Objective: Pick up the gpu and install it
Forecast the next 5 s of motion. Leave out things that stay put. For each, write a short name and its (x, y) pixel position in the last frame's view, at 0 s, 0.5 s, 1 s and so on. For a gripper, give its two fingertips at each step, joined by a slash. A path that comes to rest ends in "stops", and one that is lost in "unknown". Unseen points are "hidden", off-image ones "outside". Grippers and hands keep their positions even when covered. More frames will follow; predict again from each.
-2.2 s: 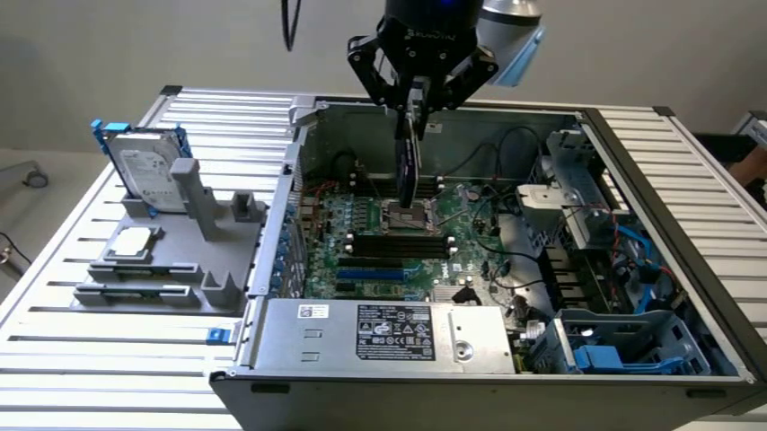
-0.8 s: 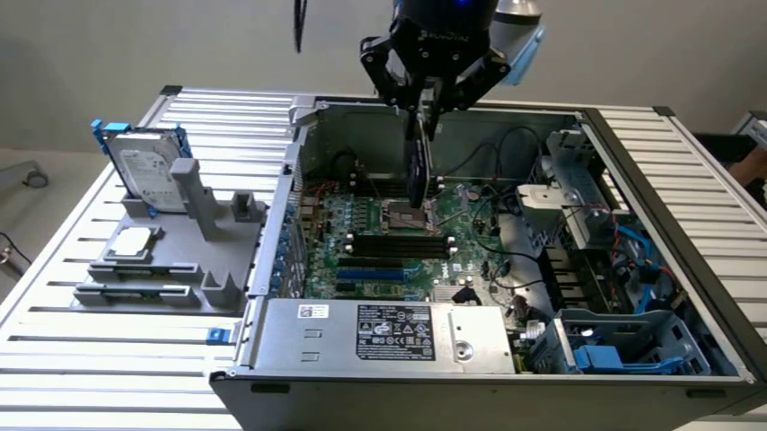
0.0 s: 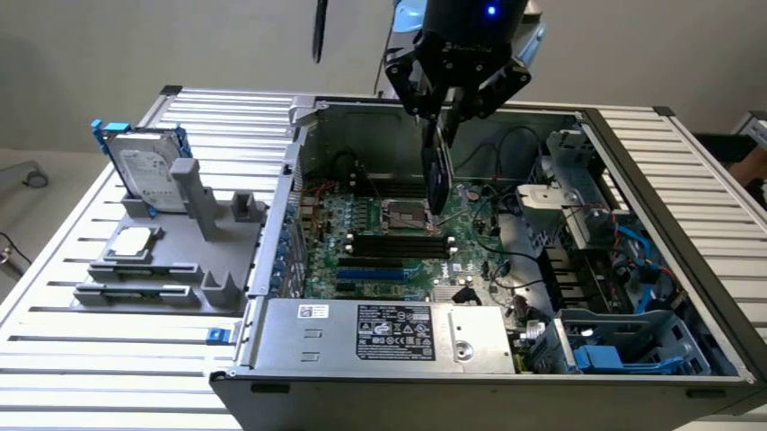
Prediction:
gripper: (442, 142)/(427, 142) (440, 148)/(425, 148) (437, 153)/(423, 154) (435, 157)/(422, 159) (435, 160)/(422, 163) (437, 161)/(425, 165) (439, 161)/(427, 166) (440, 162)/(429, 168) stops

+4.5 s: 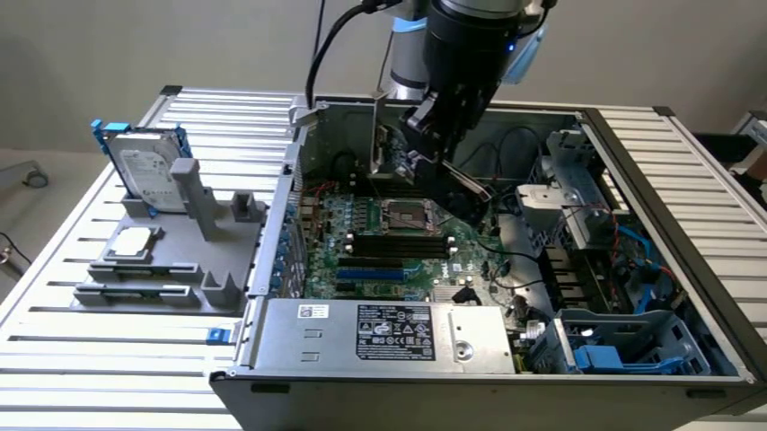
black graphics card: (433, 177) (431, 178) (430, 179) (429, 180) (428, 181) (427, 182) (425, 183) (422, 185) (418, 190) (413, 194) (409, 199)
gripper: (439, 165)/(430, 172) (438, 166)/(430, 174) (437, 168)/(430, 176) (435, 169)/(430, 178) (433, 170)/(430, 179) (432, 171)/(429, 180) (430, 171)/(429, 181) (428, 173)/(427, 183) (425, 176)/(425, 187) (418, 181)/(418, 191) (416, 188)/(416, 198)

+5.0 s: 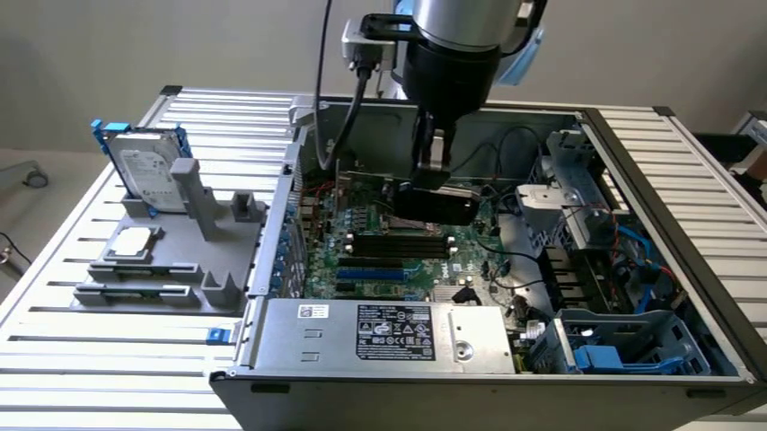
black graphics card: (409, 199) (406, 205) (402, 211) (397, 218) (390, 224) (385, 230) (381, 235) (378, 237) (375, 238) stops
gripper: (416, 188)/(416, 198) (414, 194)/(414, 205) (411, 199)/(411, 211) (405, 205)/(406, 216) (397, 210)/(398, 222) (392, 216)/(393, 227) (388, 221)/(389, 232) (384, 223)/(385, 235) stops

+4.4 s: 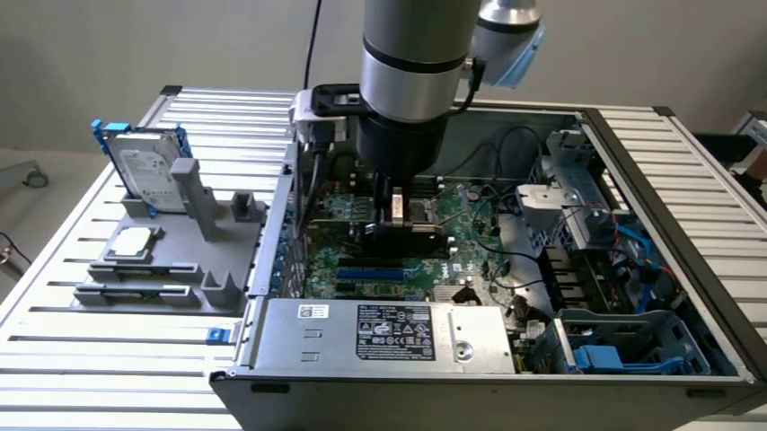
black graphics card: (373, 239) (371, 240) (369, 241) (366, 241) (364, 242) (364, 245) (363, 248) (363, 251) stops
gripper: (383, 226)/(384, 238) (380, 228)/(381, 239) (379, 228)/(380, 239) (377, 229)/(377, 240) (377, 230)/(377, 242) (376, 232)/(377, 244) (376, 236)/(377, 248) (376, 241)/(376, 252) (375, 244)/(376, 255) stops

